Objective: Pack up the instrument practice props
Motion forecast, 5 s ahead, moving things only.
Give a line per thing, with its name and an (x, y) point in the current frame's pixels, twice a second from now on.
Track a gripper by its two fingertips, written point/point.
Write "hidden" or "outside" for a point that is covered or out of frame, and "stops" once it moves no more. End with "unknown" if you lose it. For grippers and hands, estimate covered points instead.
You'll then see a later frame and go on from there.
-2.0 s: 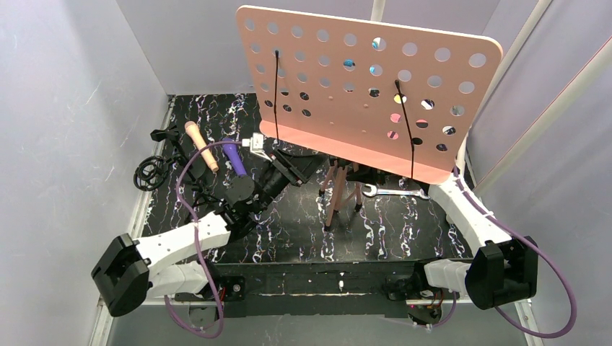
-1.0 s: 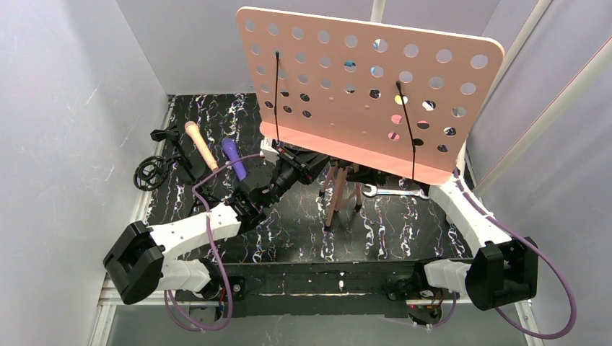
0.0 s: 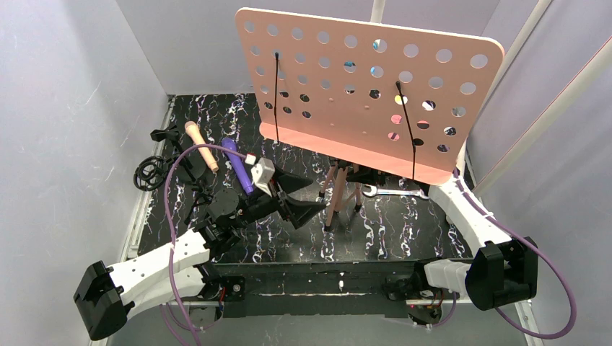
pink perforated music stand with tripod: (366, 106) (366, 106) (367, 109) (369, 110) (370, 111) (370, 110) (371, 110) (357, 110) (355, 111) (369, 108) (369, 108)
left gripper: (326, 205)/(314, 181) (322, 205)/(309, 172) (327, 191)/(316, 159) (332, 184)/(320, 157) (337, 176)/(325, 158) (339, 171)/(329, 159) (340, 167)/(332, 160) (338, 187)/(323, 167) (335, 188)/(317, 165) (338, 179)/(318, 154) (347, 178)/(330, 160)

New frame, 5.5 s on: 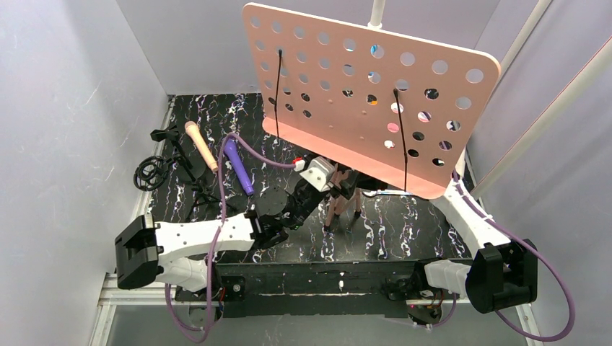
pink perforated music stand with tripod: (368, 108) (371, 102) (373, 100) (374, 97) (375, 96) (376, 94) (367, 88) (330, 80) (326, 79) (309, 78) (284, 85)
left gripper: (358, 178)/(342, 166) (358, 170)/(341, 160) (358, 167)/(343, 158) (360, 164)/(344, 157) (359, 164)/(344, 156) (357, 159)/(341, 152) (345, 151)/(331, 144) (330, 143)/(314, 137) (327, 143)/(312, 136) (317, 135)/(302, 132) (303, 137)/(288, 136)
right gripper: (346, 184)/(348, 173) (348, 183)/(350, 171) (349, 182)/(351, 170) (349, 182)/(351, 170) (350, 187)/(353, 170) (351, 204)/(355, 174) (355, 202)/(357, 175) (353, 200)/(355, 177) (342, 191)/(349, 178) (331, 198)/(340, 186) (325, 202)/(332, 189)

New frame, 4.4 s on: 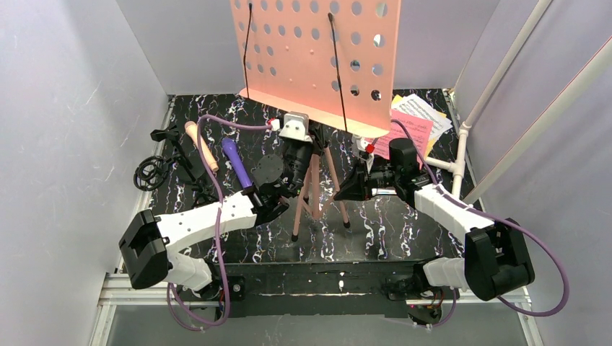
pink perforated music stand with tripod: (315, 76) (288, 82) (270, 94) (264, 101) (267, 109) (275, 125) (281, 140) (286, 149) (295, 156) (299, 159) (299, 159)
left gripper: (320, 135)/(305, 131) (306, 137)/(290, 135) (293, 139)/(278, 139) (288, 141)/(274, 142) (289, 145)/(274, 147) (293, 151)/(279, 153) (298, 153)/(284, 156) (302, 157)/(289, 160) (305, 163)/(291, 165) (311, 170)/(291, 168) (303, 179)/(293, 169)
right gripper: (333, 198)/(342, 185) (326, 201)/(334, 188) (319, 205)/(326, 194) (317, 207)/(324, 195) (317, 208)/(323, 197) (319, 209)/(325, 199) (325, 208)/(331, 197) (334, 210)/(332, 198) (340, 207)/(333, 195) (341, 203)/(337, 195) (353, 201)/(359, 188)

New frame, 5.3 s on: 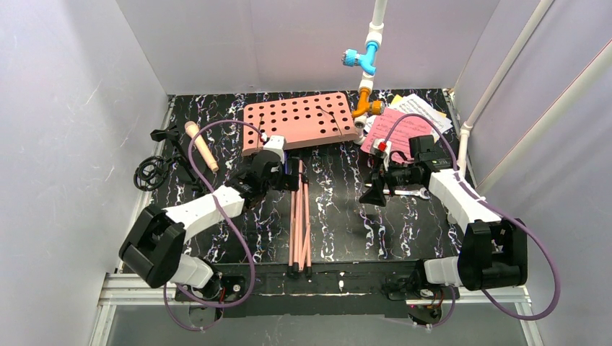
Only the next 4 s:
purple toy microphone: (285, 161) (282, 161) (277, 168) (266, 185) (258, 180) (249, 174) stops
left gripper: (298, 184)/(295, 170) (288, 178)/(276, 175) (284, 179)/(271, 178) (273, 201)/(260, 198) (277, 194)/(265, 180) (280, 187)/(270, 163) (290, 183)/(273, 156) (299, 176)/(268, 147) (301, 169)/(263, 138)
right gripper: (359, 201)/(370, 184) (363, 198)/(375, 182) (363, 199)/(375, 183) (363, 199)/(375, 182) (365, 198)/(375, 180) (366, 197)/(375, 178) (374, 191)/(385, 173) (387, 170)/(404, 153) (394, 154)/(414, 137)

